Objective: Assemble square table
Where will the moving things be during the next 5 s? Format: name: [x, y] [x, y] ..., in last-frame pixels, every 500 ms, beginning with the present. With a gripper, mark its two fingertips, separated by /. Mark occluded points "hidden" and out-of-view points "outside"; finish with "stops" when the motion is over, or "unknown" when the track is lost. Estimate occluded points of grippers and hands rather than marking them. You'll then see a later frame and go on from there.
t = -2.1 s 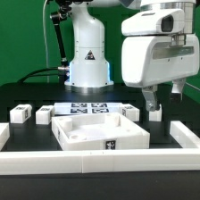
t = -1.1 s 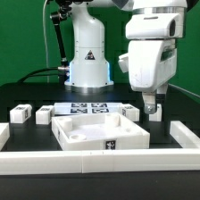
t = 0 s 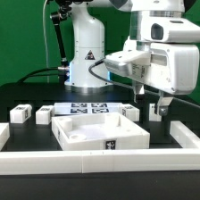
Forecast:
white square tabletop: [99, 132] [99, 132] [99, 132] [99, 132] [99, 132] [99, 132] [99, 133] [100, 133] [102, 134] [111, 136] [126, 136]
gripper: [159, 113]/[141, 104] [136, 108]/[121, 100] [131, 109]/[117, 100] [111, 115]/[99, 105] [109, 118]/[97, 107] [102, 121]/[91, 109] [97, 128]/[88, 116] [95, 123]/[93, 120] [94, 122]/[93, 121] [105, 123]/[105, 121] [130, 126]/[130, 125]

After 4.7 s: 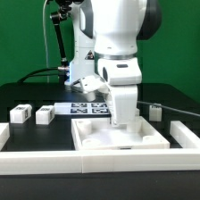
white square tabletop: [118, 136] [132, 137] [143, 137] stops
gripper: [116, 125]/[115, 123] [134, 126]/[134, 125] [140, 125]/[140, 123] [141, 129]/[138, 120] [144, 125]/[140, 112] [144, 107]/[148, 97] [140, 107]/[151, 98] [142, 104]/[164, 99] [143, 102]/[171, 100] [144, 101]/[172, 101] [143, 100]/[171, 99]

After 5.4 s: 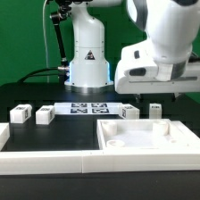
white table leg: [155, 112] [155, 112] [155, 112] [155, 112] [155, 112] [156, 112] [158, 111] [157, 104] [156, 97] [157, 92] [162, 91]
gripper: [143, 101]/[171, 100] [145, 105]/[172, 104] [146, 108]/[173, 107] [146, 111]/[171, 110] [145, 113]/[170, 113] [149, 114]/[164, 114] [153, 113]/[164, 113] [156, 100]/[169, 99] [160, 104]/[172, 103] [152, 92]/[166, 90] [154, 84]/[169, 82]

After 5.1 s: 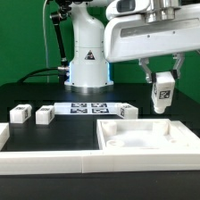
white table leg: [163, 91] [166, 94] [171, 97] [175, 99] [178, 108] [180, 116] [182, 119] [183, 122] [183, 123] stops
gripper: [156, 81]/[172, 79] [157, 81]/[173, 78] [161, 84]/[177, 81] [168, 85]/[184, 83] [170, 89]/[185, 87] [173, 102]/[188, 100] [175, 105]/[190, 102] [176, 108]/[191, 106] [176, 108]/[191, 106] [172, 109]/[196, 105] [167, 110]/outside

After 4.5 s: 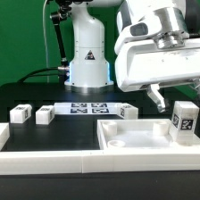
white table leg: [184, 124] [184, 124] [184, 124] [184, 124] [184, 124] [184, 124] [184, 124] [182, 124] [181, 124] stops
gripper: [172, 109]/[196, 105] [167, 110]/outside [164, 97]/[198, 92] [170, 100]/outside [171, 108]/outside [171, 111]/outside [170, 113]/outside [174, 112]/[189, 108] [173, 111]/[190, 109] [171, 110]/[188, 109] [174, 108]/[189, 110]

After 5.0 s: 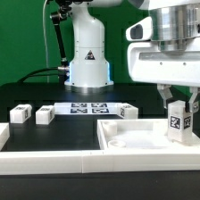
gripper: [174, 108]/[189, 110] [176, 108]/[188, 111] [169, 108]/outside [167, 112]/outside [167, 116]/outside [172, 116]/[198, 109] [176, 114]/[193, 111] [173, 112]/[190, 112] [179, 110]/[192, 113] [176, 109]/[198, 114] [169, 109]/outside

